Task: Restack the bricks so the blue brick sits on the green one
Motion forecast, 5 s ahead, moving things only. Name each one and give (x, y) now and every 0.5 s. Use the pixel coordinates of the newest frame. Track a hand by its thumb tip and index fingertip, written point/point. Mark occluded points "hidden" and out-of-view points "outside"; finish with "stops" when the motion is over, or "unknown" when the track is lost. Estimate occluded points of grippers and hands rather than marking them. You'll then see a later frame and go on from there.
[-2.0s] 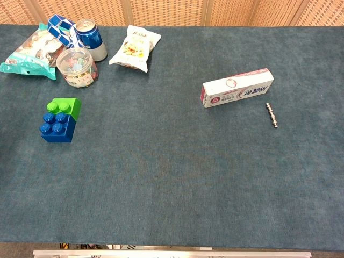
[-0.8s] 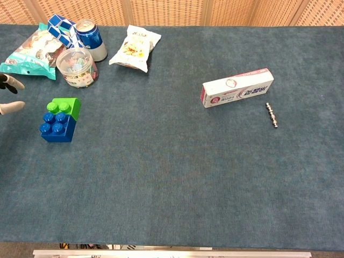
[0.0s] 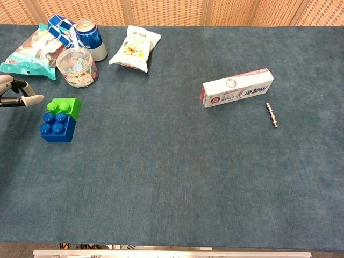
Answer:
green toy brick: (64, 110) (64, 110) (80, 113) (90, 115) (91, 116) (91, 116) (91, 116) (91, 116) (92, 115) (94, 114) (98, 113)
blue toy brick: (58, 127) (58, 127) (58, 128) (58, 128) (58, 128) (58, 128) (58, 128) (58, 128) (59, 127) (62, 122) (70, 110)
five-fingered robot hand: (44, 97)/(35, 97) (58, 104)/(49, 103) (78, 108)/(69, 103) (86, 115)/(81, 100) (67, 131)/(81, 95) (52, 140)/(75, 99) (46, 141)/(67, 104) (46, 140)/(62, 110) (48, 139)/(60, 112) (49, 133)/(63, 107) (55, 118)/(75, 95)

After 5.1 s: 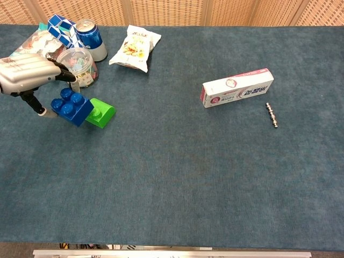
blue toy brick: (73, 107) (87, 102) (90, 101) (91, 102) (92, 101) (92, 100) (91, 101) stops
five-fingered robot hand: (57, 115)/(78, 92) (71, 109)/(92, 87) (75, 108)/(96, 85) (76, 109)/(96, 86) (78, 109)/(97, 87) (78, 109)/(96, 85) (77, 109)/(95, 85) (77, 110)/(95, 85) (79, 112)/(97, 87) (80, 112)/(100, 88) (77, 106)/(100, 77)

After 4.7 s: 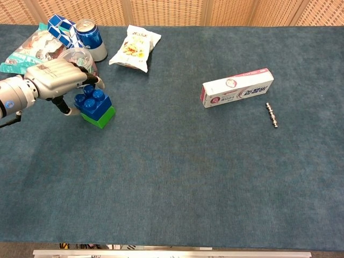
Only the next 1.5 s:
five-fingered robot hand: (80, 112)/(103, 88) (74, 100)/(96, 67) (36, 85)/(49, 42) outside

